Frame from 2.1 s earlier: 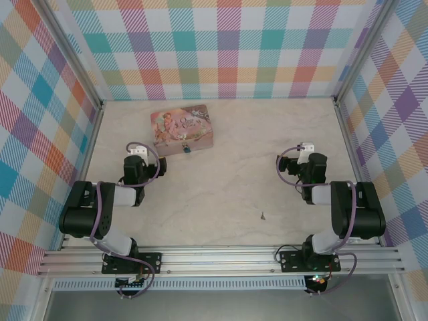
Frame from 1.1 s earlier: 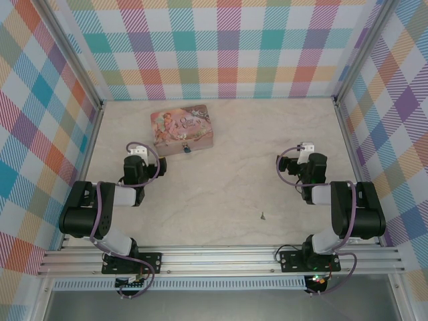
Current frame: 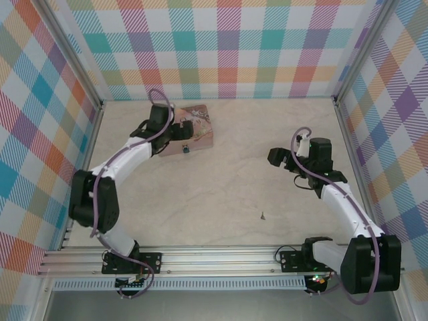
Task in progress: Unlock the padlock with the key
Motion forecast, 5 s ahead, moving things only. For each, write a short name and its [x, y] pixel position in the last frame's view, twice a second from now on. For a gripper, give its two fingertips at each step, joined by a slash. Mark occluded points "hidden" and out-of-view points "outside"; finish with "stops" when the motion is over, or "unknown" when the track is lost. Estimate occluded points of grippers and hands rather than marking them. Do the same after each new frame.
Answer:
pink illustrated tin box: [182, 130] [182, 130] [188, 139] [193, 148] [197, 154] stops
small blue padlock: [186, 149] [185, 149] [188, 159] [191, 169] [193, 175] stops
small metal key: [263, 216] [263, 216] [263, 216] [263, 216] [263, 216] hidden hidden hidden [244, 173] [238, 162] [236, 159]
robot's left gripper: [165, 129]/[188, 127] [187, 127]/[208, 128] [191, 134]/[212, 136] [198, 151]/[219, 154] [200, 159]/[222, 161] [197, 152]/[220, 153] [195, 154]/[218, 155] [193, 158]/[216, 158] [219, 152]/[231, 150] [233, 156]/[239, 155] [238, 156]/[238, 156]
robot's right gripper: [270, 154]/[288, 159] [261, 163]/[280, 168] [262, 168]/[281, 173] [260, 186]/[275, 190] [259, 213]/[271, 215] [260, 219]/[268, 219] [262, 217]/[263, 217] [257, 204]/[257, 204] [244, 172]/[244, 172] [236, 165]/[236, 165] [236, 165]/[236, 165]

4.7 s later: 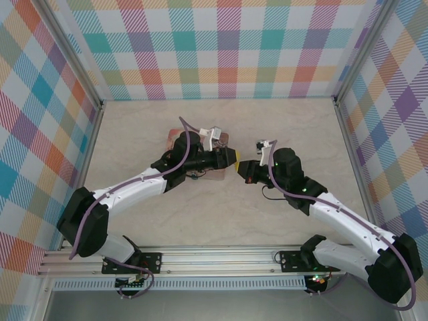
small metal key: [237, 161] [236, 158] [235, 155] [235, 151] [236, 148] [236, 148] [235, 151] [225, 147] [212, 142] [208, 147] [207, 153]
robot's left gripper: [236, 156]/[240, 156] [238, 156]/[238, 156] [237, 143]/[238, 143] [240, 139]/[240, 139] [240, 139]/[240, 139] [240, 138]/[240, 138] [213, 137]/[224, 140] [176, 177]/[193, 178] [176, 179]/[195, 180] stops
robot's right gripper: [236, 165]/[236, 165] [235, 165]/[237, 165] [247, 157]/[254, 154] [238, 151]/[240, 145] [234, 150]/[235, 148] [235, 148]/[235, 148] [237, 152]/[237, 152] [226, 149]/[226, 149] [212, 145]/[212, 145] [208, 151]/[209, 151] [209, 155]/[210, 155]

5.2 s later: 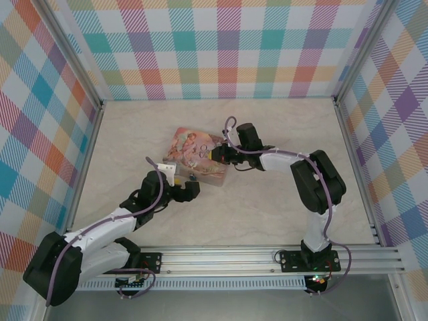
robot's left gripper: [179, 180]/[197, 183] [180, 178]/[197, 182] [187, 178]/[201, 183] [187, 177]/[200, 181] [188, 174]/[198, 177] [190, 173]/[200, 176] stops

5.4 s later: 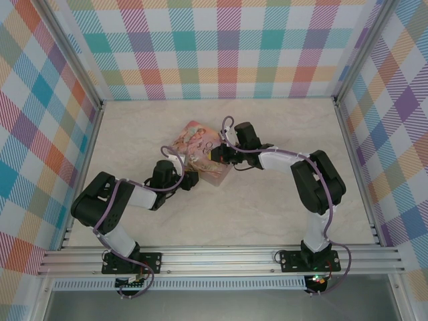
small metal key: [207, 155] [207, 155] [209, 158] [220, 169] [223, 182] [223, 182] [218, 184] [212, 186] [209, 182] [207, 180] [207, 179]
robot's left gripper: [192, 172]/[198, 173] [192, 172]/[198, 173] [193, 172]/[197, 172] [197, 174]/[200, 174] stops
robot's right gripper: [209, 158]/[209, 158] [209, 158]/[209, 158] [209, 159]/[210, 159] [221, 168]/[221, 168] [224, 187]/[224, 187] [225, 185]/[225, 185] [223, 181]/[224, 181] [215, 190]/[215, 190] [210, 183]/[210, 183] [209, 182]/[209, 182] [207, 179]/[208, 179]

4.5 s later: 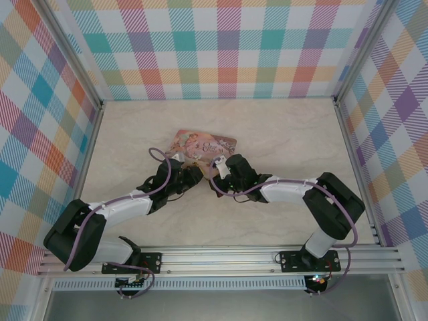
small metal key: [207, 180] [207, 179] [205, 178] [204, 176] [203, 174] [202, 173] [202, 174] [203, 178] [204, 182] stops
robot's left gripper: [200, 174]/[202, 172] [199, 174]/[202, 172] [199, 173]/[201, 171] [197, 173]/[199, 171] [195, 170]/[197, 169] [196, 171]/[198, 169] [197, 171]/[200, 169] [198, 175]/[203, 171] [188, 174]/[198, 166] [190, 183]/[196, 176] [196, 185]/[201, 179]
robot's right gripper: [209, 182]/[209, 182] [207, 179]/[208, 179] [206, 178]/[207, 178] [204, 177]/[205, 177] [202, 174]/[203, 174] [202, 173]/[203, 173] [202, 173]/[202, 173] [203, 178]/[203, 178] [205, 185]/[205, 185] stops

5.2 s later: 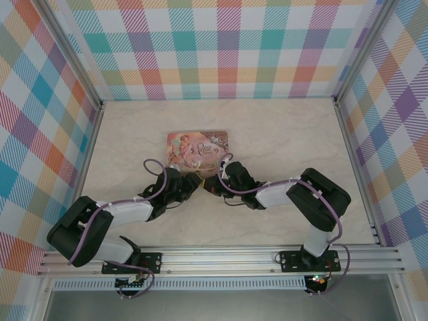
robot's left gripper: [196, 185]/[201, 180] [199, 181]/[201, 178] [200, 179]/[201, 177] [201, 178]/[201, 177] [201, 177]/[201, 177] [201, 177]/[201, 177] [201, 176]/[201, 176] [201, 176]/[201, 176] [202, 175]/[202, 175] [204, 174]/[204, 174] [204, 173]/[204, 173]
robot's right gripper: [202, 184]/[203, 185] [203, 184]/[203, 184] [204, 182]/[208, 184] [218, 179]/[226, 177] [215, 191]/[221, 179] [209, 186]/[214, 177] [205, 184]/[209, 176] [203, 180]/[205, 176] [205, 177]/[205, 177] [207, 176]/[207, 176] [213, 183]/[220, 175]

